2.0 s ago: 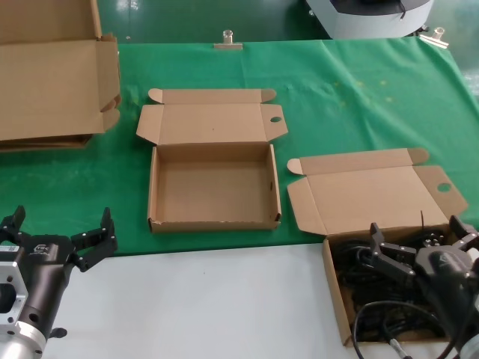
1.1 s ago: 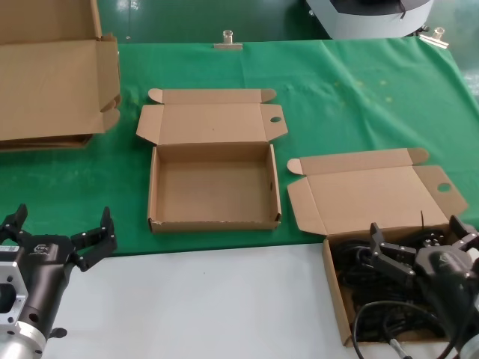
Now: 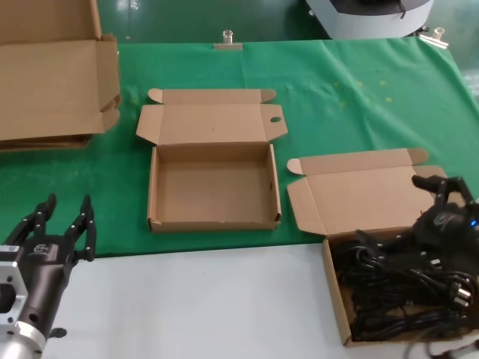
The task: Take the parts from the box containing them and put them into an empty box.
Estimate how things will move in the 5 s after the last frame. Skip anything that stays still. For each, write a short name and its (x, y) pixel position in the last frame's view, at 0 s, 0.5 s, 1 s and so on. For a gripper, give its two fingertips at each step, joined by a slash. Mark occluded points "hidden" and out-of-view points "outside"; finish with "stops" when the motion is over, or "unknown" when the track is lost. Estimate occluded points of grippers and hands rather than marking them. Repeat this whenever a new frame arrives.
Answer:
bundled black power cable: (415, 274) (415, 274) (415, 274) (415, 274) (415, 274) (415, 273) (416, 268) (418, 255) (399, 225) (338, 184) (271, 167)
robot's left gripper: (63, 212)/(95, 214) (72, 211)/(87, 212) (76, 211)/(84, 211) stops
robot's right gripper: (358, 228)/(412, 175) (395, 266)/(413, 192) (430, 300)/(416, 223) (411, 285)/(401, 213) (394, 282)/(387, 215) (389, 278)/(383, 221) (388, 266)/(385, 230) (386, 248)/(385, 233) (375, 219)/(374, 204) (310, 171)/(311, 155) (230, 152)/(230, 137)

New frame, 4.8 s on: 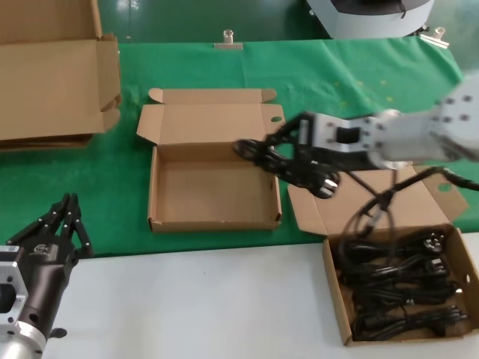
bundled black power cable: (287, 168) (248, 167) (219, 169) (220, 181) (215, 188) stops
robot's left gripper: (76, 211)/(84, 211) (76, 211)/(84, 211) (76, 211)/(84, 211) (76, 211)/(84, 211) (76, 211)/(84, 211) (76, 211)/(84, 211) (76, 211)/(84, 211) (75, 211)/(84, 211) (70, 211)/(89, 212) (55, 214)/(102, 216) (41, 218)/(111, 221)
robot's right gripper: (259, 158)/(260, 142) (196, 157)/(196, 142) (189, 164)/(189, 150) (193, 175)/(193, 161) (193, 181)/(194, 159) (190, 157)/(201, 112) (239, 135)/(270, 74) (286, 145)/(333, 78) (280, 151)/(332, 87) (280, 158)/(340, 103) (295, 168)/(363, 125)

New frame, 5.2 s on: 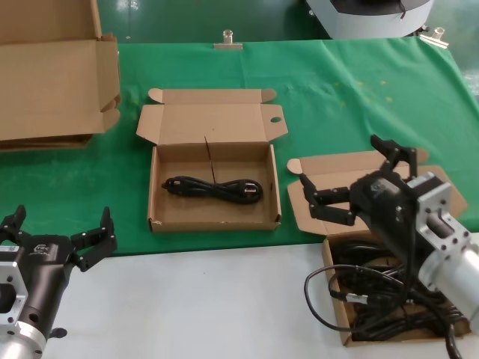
robot's right gripper: (305, 173)/(375, 136) (337, 192)/(410, 169) (371, 218)/(447, 207) stops

